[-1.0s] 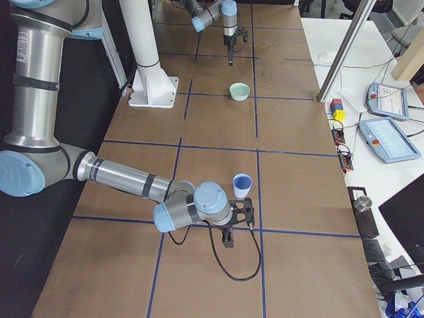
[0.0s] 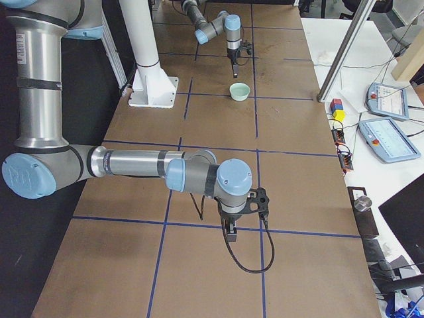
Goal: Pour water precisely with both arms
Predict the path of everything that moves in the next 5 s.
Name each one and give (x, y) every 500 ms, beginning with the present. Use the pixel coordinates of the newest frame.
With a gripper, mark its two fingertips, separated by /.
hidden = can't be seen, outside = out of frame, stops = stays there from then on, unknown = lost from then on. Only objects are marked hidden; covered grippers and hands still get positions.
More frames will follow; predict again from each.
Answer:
pale green bowl: (240, 91) (240, 91) (240, 91) (241, 90) (243, 89) (245, 77) (245, 61) (241, 46) (239, 35) (238, 36) (236, 38)
robot's left gripper: (236, 72)/(238, 80) (238, 79)/(242, 87) (237, 82)/(241, 89) (239, 87)/(239, 88) (240, 86)/(240, 86) (243, 74)/(243, 74) (249, 54)/(249, 54) (245, 35)/(245, 35) (239, 33)/(239, 33) stops

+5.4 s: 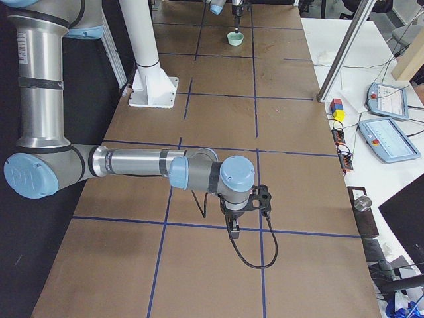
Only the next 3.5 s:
robot's left gripper: (238, 31)/(237, 34) (242, 22)/(241, 26) (245, 3)/(243, 9) outside outside outside stops
robot's right gripper: (230, 208)/(232, 233) (230, 207)/(233, 232) (230, 207)/(233, 232) (232, 207)/(235, 232) (231, 207)/(235, 231) (230, 206)/(234, 230) (225, 203)/(228, 227) (214, 206)/(217, 230)

